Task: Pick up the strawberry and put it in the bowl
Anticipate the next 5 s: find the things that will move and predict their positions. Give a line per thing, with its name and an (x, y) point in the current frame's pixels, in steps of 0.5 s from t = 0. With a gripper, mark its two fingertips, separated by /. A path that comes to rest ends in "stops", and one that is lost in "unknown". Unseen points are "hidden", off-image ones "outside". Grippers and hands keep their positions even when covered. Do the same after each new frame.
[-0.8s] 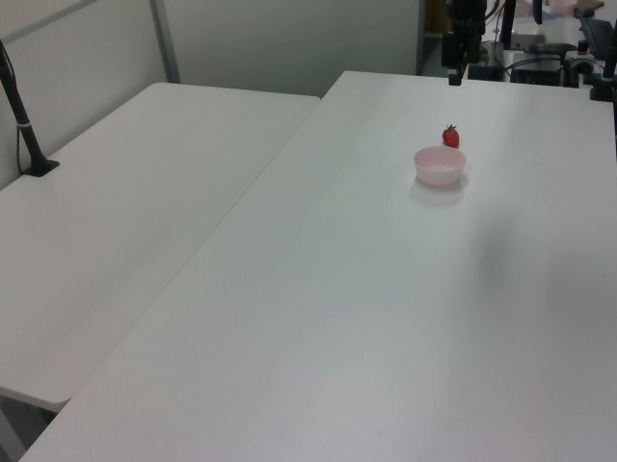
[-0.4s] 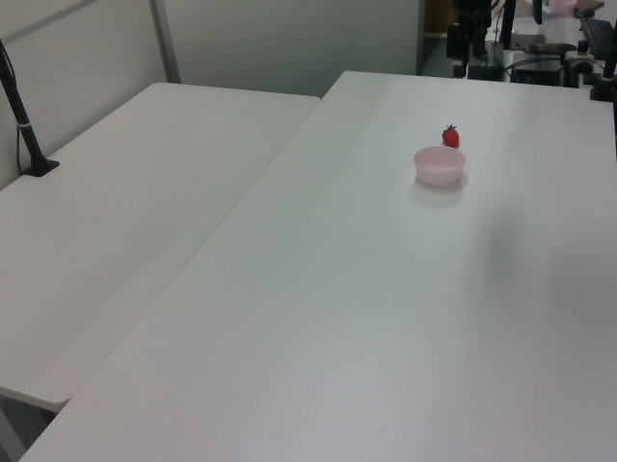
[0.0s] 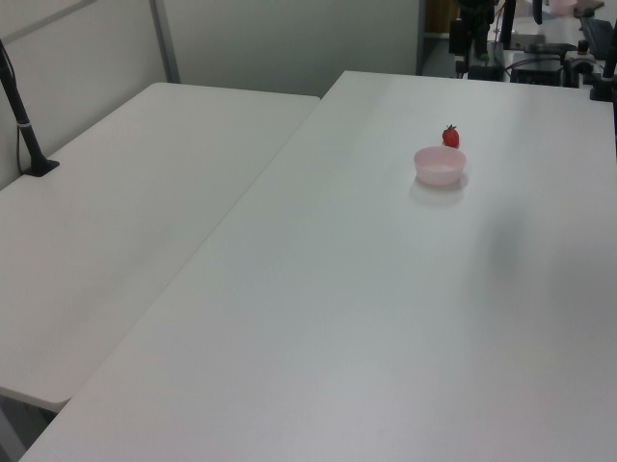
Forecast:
red strawberry: (450, 138) (450, 138) (450, 138) (450, 138) (450, 138) (450, 138) (450, 138) (450, 134) (449, 127) (445, 125) (443, 150)
gripper: (481, 52)/(463, 72) (487, 45)/(469, 64) (495, 44)/(473, 61) (494, 62)/(470, 78) (487, 91)/(464, 107) (480, 111)/(456, 125) (470, 127)/(441, 134) (461, 140)/(444, 144) (454, 129)/(440, 133) (446, 124)/(435, 131) (448, 142)/(433, 153)

